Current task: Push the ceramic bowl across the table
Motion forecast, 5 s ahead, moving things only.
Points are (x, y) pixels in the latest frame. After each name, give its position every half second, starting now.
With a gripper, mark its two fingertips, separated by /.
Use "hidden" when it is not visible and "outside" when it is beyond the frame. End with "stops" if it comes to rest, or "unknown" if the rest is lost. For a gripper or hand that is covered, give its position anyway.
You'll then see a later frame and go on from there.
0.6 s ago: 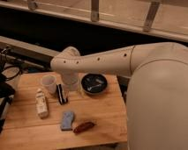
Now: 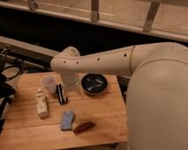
robot's right gripper: (65, 99)/(83, 97) (65, 99)/(83, 97) (65, 99)/(83, 97) (65, 99)/(83, 97) (66, 99)/(84, 97) (66, 99)/(84, 97) (66, 98)/(84, 97) (66, 98)/(84, 97) (67, 97)/(85, 96) (68, 97)/(85, 96) (73, 92)/(94, 92)

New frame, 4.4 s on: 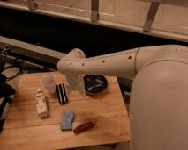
robot's right gripper: (68, 97)/(84, 96) (70, 94)/(91, 94) (88, 80)/(107, 82) (103, 76)/(122, 80) (103, 79)/(115, 81) (106, 82)/(117, 84) (104, 83)/(109, 84) (104, 85)/(109, 86) (109, 82)/(114, 83) (111, 78)/(116, 80) (108, 83)/(112, 85)

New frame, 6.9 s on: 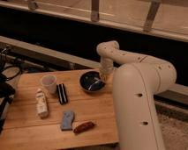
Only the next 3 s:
black ceramic bowl: (93, 82) (93, 82) (93, 82) (91, 82) (87, 81) (84, 80) (82, 79)
robot's right gripper: (102, 81)/(107, 83) (109, 79)/(114, 81) (109, 82)/(113, 84) (104, 85)/(108, 86) (100, 86)/(104, 87) (96, 87)/(100, 89) (90, 89)/(95, 90)

